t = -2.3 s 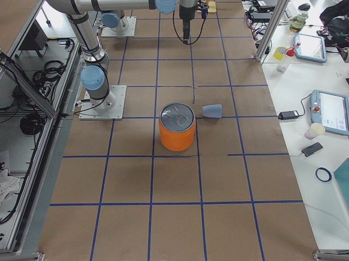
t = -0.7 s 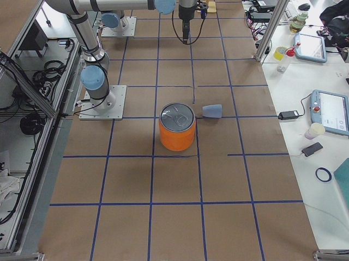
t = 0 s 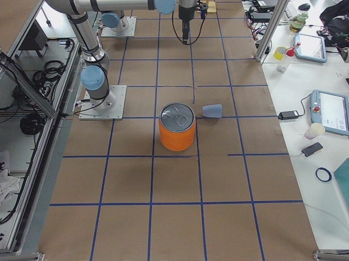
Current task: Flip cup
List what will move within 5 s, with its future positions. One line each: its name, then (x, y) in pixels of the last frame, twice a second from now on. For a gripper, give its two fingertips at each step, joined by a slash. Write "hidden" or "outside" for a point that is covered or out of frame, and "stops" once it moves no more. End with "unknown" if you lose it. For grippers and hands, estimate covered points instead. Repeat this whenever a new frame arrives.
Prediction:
light blue cup: (213, 111) (213, 111) (213, 111) (213, 111) (213, 111) (213, 102) (213, 91) (213, 80) (207, 61) (202, 52) (199, 46)
robot's right gripper: (185, 34)/(185, 44) (192, 36)/(192, 47) (207, 62)/(204, 74) (214, 90)/(213, 103) (214, 104)/(213, 116) (212, 107)/(212, 118) (213, 102)/(214, 112) (212, 76)/(217, 85) (202, 57)/(212, 62) (200, 51)/(210, 51) (193, 46)/(204, 45)

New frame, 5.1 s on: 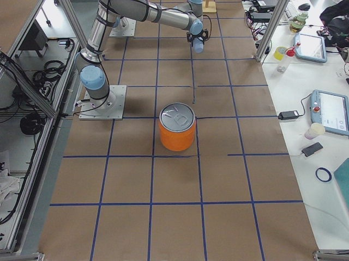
robot's left gripper: outside outside outside outside outside (193, 1)/outside (196, 12)/(195, 7) (198, 21)/(197, 15) (202, 29)/(201, 22) (198, 34)/(199, 27) (197, 39)/(199, 32)
robot's right gripper: (193, 47)/(203, 45) (190, 50)/(200, 48) (189, 49)/(201, 47) (192, 45)/(205, 45) (194, 41)/(209, 42) (196, 46)/(211, 49) (198, 46)/(210, 53) (201, 38)/(205, 49) (202, 31)/(200, 43) stops

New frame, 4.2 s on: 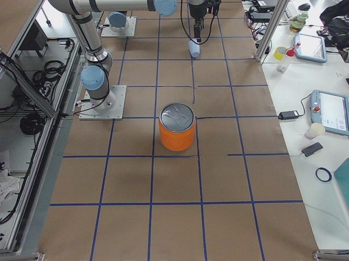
light blue cup: (194, 48) (194, 48) (194, 48) (194, 48) (194, 48) (195, 48) (195, 48) (197, 43) (200, 33) (203, 23) (205, 16)
robot's left gripper: (200, 32)/(200, 25) (198, 37)/(200, 30) (196, 40)/(199, 33) (195, 42)/(198, 35) (195, 44)/(197, 38) (196, 44)/(198, 40) (198, 42)/(198, 42) (199, 41)/(199, 40) (204, 32)/(205, 32) (205, 19)/(205, 19) (207, 11)/(207, 12)

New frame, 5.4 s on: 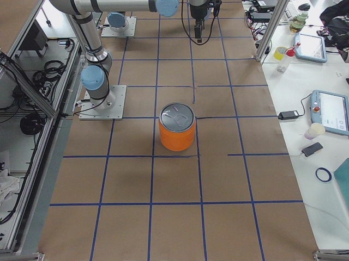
robot's left gripper: (207, 11)/(207, 11) (208, 12)/(208, 13) (208, 15)/(208, 15) (207, 15)/(207, 17) (207, 13)/(207, 17) (206, 7)/(205, 12) outside/(196, 3) outside outside outside outside

